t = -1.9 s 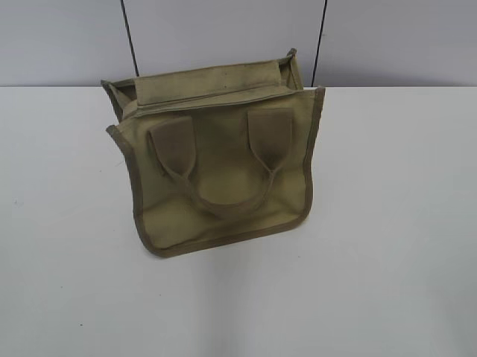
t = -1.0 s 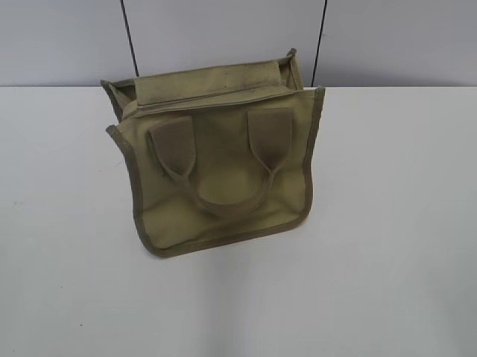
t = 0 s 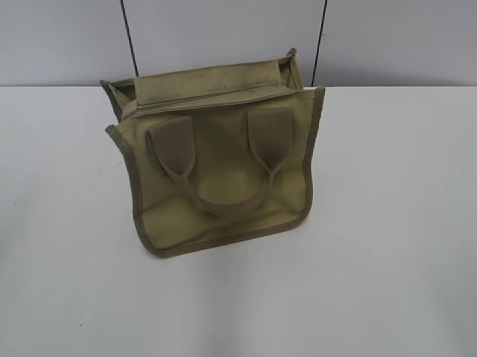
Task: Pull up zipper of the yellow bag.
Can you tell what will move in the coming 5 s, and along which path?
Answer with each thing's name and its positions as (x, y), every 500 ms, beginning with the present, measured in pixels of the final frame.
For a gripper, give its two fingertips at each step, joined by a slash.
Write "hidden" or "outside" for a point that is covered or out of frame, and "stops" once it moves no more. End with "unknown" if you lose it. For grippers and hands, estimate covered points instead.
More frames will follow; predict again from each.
metal zipper pull: hidden hidden hidden hidden hidden (98, 132) (96, 127) (94, 122) (93, 116) (94, 115) (93, 112)
robot's left gripper: outside outside (81, 151)/(101, 160) (130, 165)/(146, 173) (143, 158)/(153, 163) (128, 156)/(128, 157) (89, 127)/(90, 127) (81, 138)/(82, 138) (83, 125)/(83, 126) stops
robot's right gripper: outside outside outside outside outside outside outside outside outside (341, 82)/(385, 80) (92, 73)/(144, 73)

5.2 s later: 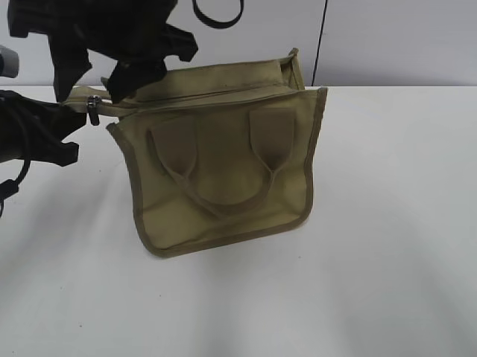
metal zipper pull: (93, 111) (99, 109) (106, 109) hidden hidden hidden hidden hidden hidden (268, 84) (268, 84)
robot's left gripper: (82, 116)/(83, 116) (84, 115)/(85, 115) (86, 114)/(87, 114) (87, 112)/(88, 112) (87, 117)/(87, 117) (67, 124)/(68, 124) (61, 126)/(62, 127) (63, 126)/(63, 126) (44, 137)/(67, 144) (32, 255)/(60, 265) outside
robot's right gripper: (59, 95)/(104, 97) (61, 128)/(98, 128) (89, 114)/(111, 115) (94, 116)/(100, 116) (108, 112)/(114, 113) (154, 92)/(159, 94) (217, 90)/(222, 91) (272, 84)/(276, 84) (272, 74)/(304, 74) outside (461, 147)/outside

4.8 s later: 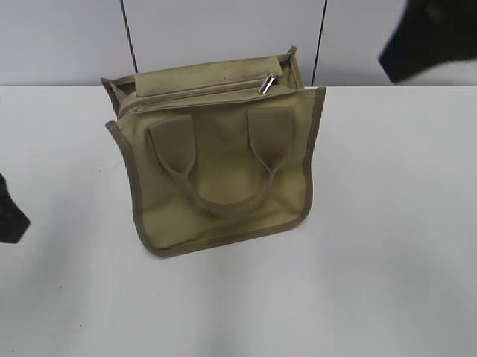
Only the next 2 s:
robot's left gripper: outside/(30, 233) outside outside outside outside
robot's right gripper: (390, 73)/(438, 46) outside outside outside outside

